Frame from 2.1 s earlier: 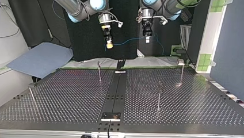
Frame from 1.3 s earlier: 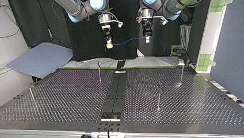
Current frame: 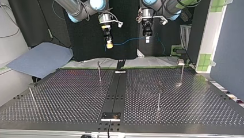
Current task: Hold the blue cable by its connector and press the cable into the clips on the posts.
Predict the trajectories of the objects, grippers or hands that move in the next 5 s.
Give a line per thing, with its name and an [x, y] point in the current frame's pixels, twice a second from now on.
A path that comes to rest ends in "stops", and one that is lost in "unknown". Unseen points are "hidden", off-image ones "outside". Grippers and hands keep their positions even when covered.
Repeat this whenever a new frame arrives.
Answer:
blue cable: [148, 39] [148, 39] [148, 39] [148, 38] [149, 37] [150, 36] [149, 38] [147, 42] [148, 48] [149, 55] [153, 59]
robot's left gripper: [148, 42] [148, 42] [148, 42] [148, 42] [150, 39] [150, 37] [152, 38] [153, 46] [156, 56] [161, 61] [167, 64]
robot's right gripper: [110, 45] [110, 45] [110, 45] [110, 45] [110, 40] [109, 37] [107, 42] [110, 50] [112, 54] [114, 59] [118, 65]

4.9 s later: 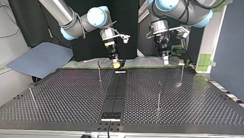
blue cable: [152, 58] [157, 64] [158, 69] [160, 74] [161, 76] [162, 79] [162, 80] [162, 82] [162, 82] [162, 85] [161, 86]
robot's left gripper: [167, 64] [166, 69] [167, 74] [168, 80] [169, 83] [170, 86] [171, 88] [173, 93] [174, 100] stops
robot's right gripper: [117, 64] [121, 71] [120, 75] [121, 81] [123, 82] [122, 83] [120, 84] [119, 87] [117, 92] [109, 94] [105, 94]

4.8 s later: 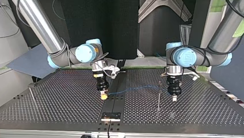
robot's left gripper: [175, 100] [177, 100] [174, 97] [173, 90] [169, 78] [167, 77] [165, 78] [164, 78] [161, 78] [152, 76] [148, 84]
robot's right gripper: [105, 94] [105, 94] [106, 94] [106, 93] [106, 93] [108, 92] stops

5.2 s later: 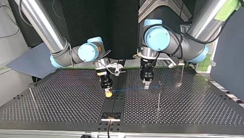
blue cable: [160, 84] [160, 84] [160, 84] [160, 84] [160, 85] [160, 85] [159, 85] [158, 84] [155, 82] [152, 80] [151, 78]
robot's left gripper: [146, 85] [143, 94] [145, 97] [147, 97] [146, 96] [146, 95] [146, 94] [143, 91] [137, 79] [132, 73] [125, 66]
robot's right gripper: [110, 92] [110, 92] [110, 92] [109, 92] [110, 92] [109, 92] [109, 92] [108, 90] [106, 81] [100, 72] [94, 68]

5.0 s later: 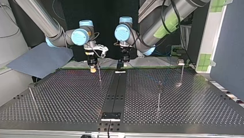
blue cable: [151, 78] [149, 75] [146, 71] [144, 70] [143, 71] [143, 72] [143, 73] [142, 74] [141, 76] stops
robot's left gripper: [125, 66] [120, 62] [118, 58] [114, 52] [110, 57] [107, 59] [107, 59] [107, 60] [106, 60] [105, 61] [103, 60]
robot's right gripper: [94, 68] [90, 64] [88, 54] [87, 52] [80, 56] [83, 58] [82, 59] [82, 60] [81, 63] stops

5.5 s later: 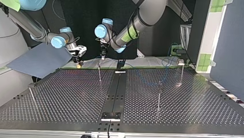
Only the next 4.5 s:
robot's left gripper: [103, 59] [101, 63] [101, 65] [100, 63] [103, 63] [106, 64] [104, 62] [103, 65] [105, 67] [105, 72]

